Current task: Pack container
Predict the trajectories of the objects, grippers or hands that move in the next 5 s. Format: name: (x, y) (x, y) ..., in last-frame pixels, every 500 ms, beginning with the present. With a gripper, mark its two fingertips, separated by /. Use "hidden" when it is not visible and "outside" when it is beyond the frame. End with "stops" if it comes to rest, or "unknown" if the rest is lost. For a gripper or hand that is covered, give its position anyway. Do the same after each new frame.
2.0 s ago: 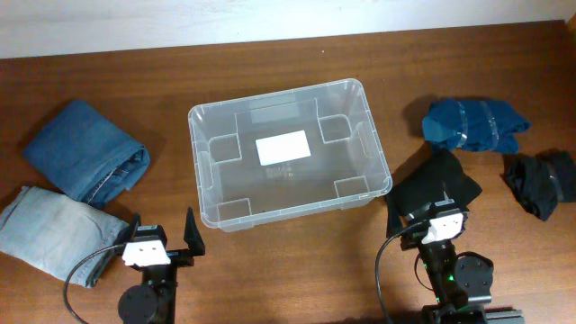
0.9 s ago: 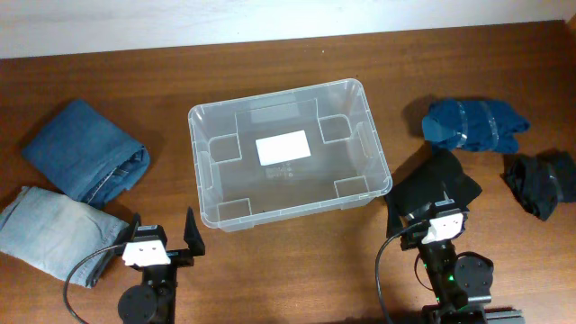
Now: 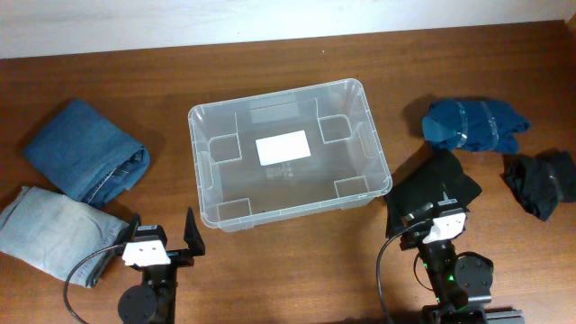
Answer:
flat black taped garment: (432, 193) (432, 193) (432, 193) (432, 193) (427, 190) (419, 190) (440, 108) (283, 139) (264, 161) (248, 179) (248, 179)
robot's left gripper: (141, 213)/(189, 208) (119, 204)/(172, 195) (124, 185)/(177, 177) (126, 181)/(178, 173) (126, 180)/(178, 173) (127, 180)/(179, 173) (127, 180)/(179, 173) (111, 203)/(161, 188) (86, 222)/(135, 197) stops
robot's right gripper: (390, 195)/(436, 186) (413, 184)/(464, 183) (408, 167)/(456, 169) (445, 184)/(474, 209) (429, 191)/(442, 203) (429, 195)/(430, 196) (445, 118)/(446, 118) (288, 142)/(289, 141) (254, 171)/(255, 171) (259, 161)/(292, 148) (464, 89)/(496, 117)

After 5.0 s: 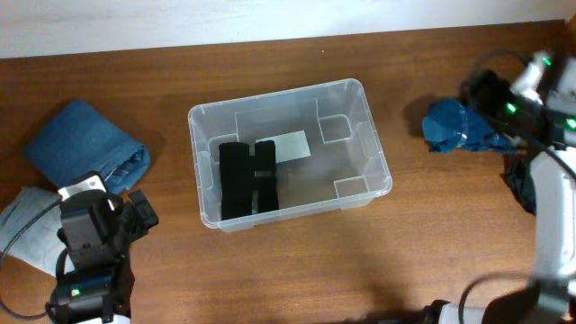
blue taped garment bundle: (474, 125) (474, 125) (474, 125) (469, 122) (462, 108) (418, 104) (322, 148) (313, 157) (330, 151) stops
robot's right gripper: (464, 89)/(496, 117) (461, 137)/(477, 164) (466, 123)/(477, 149) (463, 135)/(465, 140) (456, 129)/(457, 130) (398, 118)/(399, 118) (317, 169)/(318, 169) (326, 162)/(330, 159) (337, 130)/(377, 109) (508, 112)/(548, 144) (563, 159)/outside

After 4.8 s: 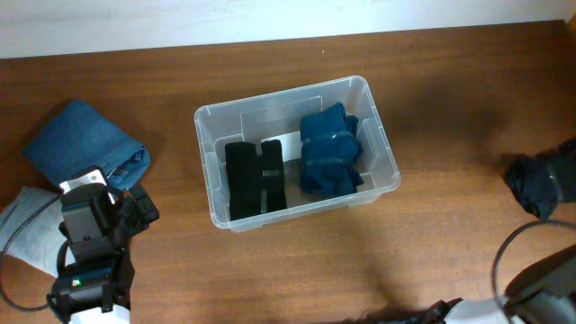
small dark taped garment bundle: (543, 184) (543, 184) (536, 174) (438, 153) (340, 132) (298, 134) (293, 151) stops
robot's left gripper: (89, 216)/(137, 192) (91, 217)/(138, 193) (91, 217)/(138, 193) (91, 217)/(138, 193) (91, 217)/(139, 194) (92, 218)/(139, 194) (92, 218)/(139, 194) (92, 218)/(139, 194) (92, 222)/(139, 198) (34, 287)/(60, 238) (44, 296)/(59, 251)
robot's right gripper: (567, 148)/outside (540, 168)/(556, 204) (544, 181)/(545, 183) (525, 129)/(525, 129) (360, 98)/(360, 98) (288, 158)/(308, 147) (292, 124)/(313, 108) (288, 176)/(296, 169) (289, 113)/(327, 83) (356, 111)/(399, 97) (352, 121)/(392, 108)

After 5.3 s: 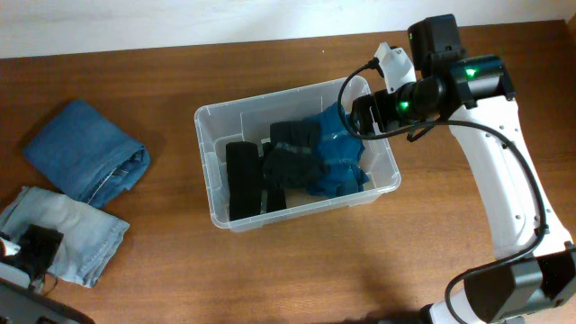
folded light blue jeans: (60, 235) (70, 227) (103, 212) (133, 161) (222, 119) (310, 132) (335, 143) (333, 144) (330, 144) (324, 145) (325, 147)
folded dark blue jeans: (86, 153) (88, 149) (103, 139) stops
robot's left gripper: (42, 264)/(56, 231) (57, 242)/(58, 238) (86, 220)/(85, 216) (100, 154)/(101, 151) (216, 116)/(220, 115) (316, 130)/(321, 130) (326, 138)/(331, 137) (305, 147)/(342, 136) (265, 139)/(306, 132) (258, 90)/(301, 100) (301, 118)/(307, 120)
robot's right gripper: (352, 121)/(392, 108) (352, 121)/(392, 108) (352, 121)/(392, 108) (352, 121)/(392, 108) (372, 114)/(417, 107) (442, 110)/(491, 117) stops

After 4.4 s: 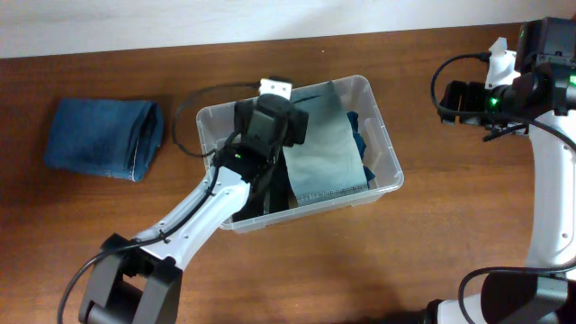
flat black taped garment: (258, 180) (259, 179) (261, 179) (262, 178) (257, 177) (251, 175) (246, 174) stops
folded light blue jeans: (324, 145) (325, 146) (326, 148) (327, 149) (322, 150) (316, 150) (311, 150) stops
folded dark blue jeans: (104, 138) (104, 138) (104, 138) (104, 138) (104, 138) (104, 138) (104, 138) (105, 138) (107, 132) (122, 131) (110, 98)
robot's left gripper: (254, 99)/(298, 107) (298, 108)/(304, 110) (297, 116)/(311, 123) (214, 107)/(259, 115) (130, 139)/(175, 125) (106, 152)/(148, 131) (81, 179)/(99, 140) (107, 184)/(114, 146) (113, 156)/(114, 142) (121, 149)/(122, 144) (112, 113)/(117, 110)
robot's right gripper: (440, 109)/(489, 117) (440, 109)/(488, 117) (440, 110)/(488, 118) (440, 139)/(460, 142) (399, 170)/(416, 174) (386, 170)/(417, 176) (397, 171)/(431, 181) (397, 173)/(431, 183) stops

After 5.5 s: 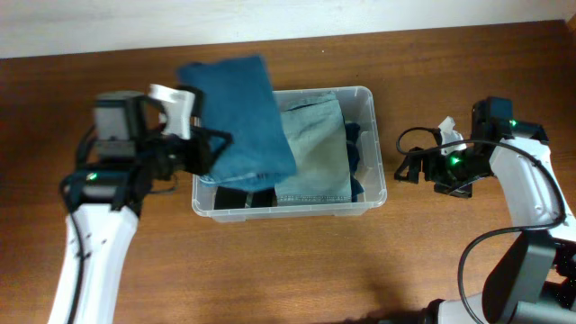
folded dark blue jeans: (239, 122) (243, 137) (242, 145) (240, 148) (243, 151) stops
robot's left gripper: (226, 138)/(232, 140) (231, 145)/(236, 148) (214, 142)/(247, 156) (164, 103)/(211, 114) (203, 122)/(208, 123) (227, 142)/(231, 143) (195, 86)/(224, 95) (220, 121)/(244, 127) (186, 96)/(231, 108) (96, 113)/(148, 103) (87, 141)/(142, 129)
robot's right gripper: (396, 176)/(431, 187) (396, 176)/(431, 187) (397, 177)/(432, 187) (397, 177)/(432, 187) (397, 177)/(432, 187) (397, 177)/(432, 188) (397, 177)/(432, 188) (397, 177)/(432, 188) (397, 174)/(433, 184) (366, 109)/(410, 98) (384, 123)/(434, 111)

